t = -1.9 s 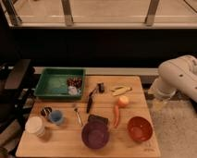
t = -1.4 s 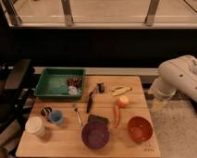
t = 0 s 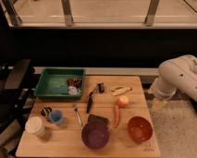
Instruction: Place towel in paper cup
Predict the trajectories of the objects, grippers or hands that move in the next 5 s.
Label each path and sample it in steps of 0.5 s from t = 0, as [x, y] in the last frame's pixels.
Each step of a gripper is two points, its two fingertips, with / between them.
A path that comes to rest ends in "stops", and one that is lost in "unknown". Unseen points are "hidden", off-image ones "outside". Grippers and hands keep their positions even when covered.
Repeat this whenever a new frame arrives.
robot's right gripper: [156, 112]/[151, 93] [147, 97]/[143, 79] [130, 89]/[127, 72] [121, 88]/[116, 71] [119, 87]/[115, 70] [103, 85]/[98, 69] [92, 86]/[86, 71] [83, 86]/[78, 72] [84, 86]/[78, 72] [79, 87]/[73, 74] [77, 89]/[71, 77]

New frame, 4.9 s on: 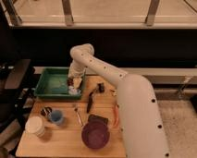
small light blue towel: [74, 91] [74, 91] [74, 91] [74, 92] [74, 92] [73, 92] [73, 92] [73, 88] [69, 86] [62, 88] [54, 90]
robot's right gripper: [77, 88]/[71, 76] [77, 91]/[71, 80] [77, 95]/[70, 84] [78, 98]/[71, 88] [77, 100]/[71, 91] [75, 96]/[74, 94] [75, 95]/[74, 94] [76, 92]/[76, 91] [74, 83]/[73, 82] [65, 86]/[65, 85] [57, 92]/[56, 91]

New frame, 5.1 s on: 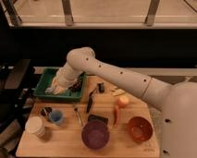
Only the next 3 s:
small light blue towel: [52, 90] [49, 92] [36, 102] [28, 111] [27, 117] [26, 123] [29, 126]
robot's right gripper: [57, 92]/[56, 91] [57, 92]/[56, 91] [42, 104]/[41, 103] [30, 113]/[29, 112] [29, 123]/[24, 118] [35, 133]/[23, 115] [39, 135]/[26, 114]

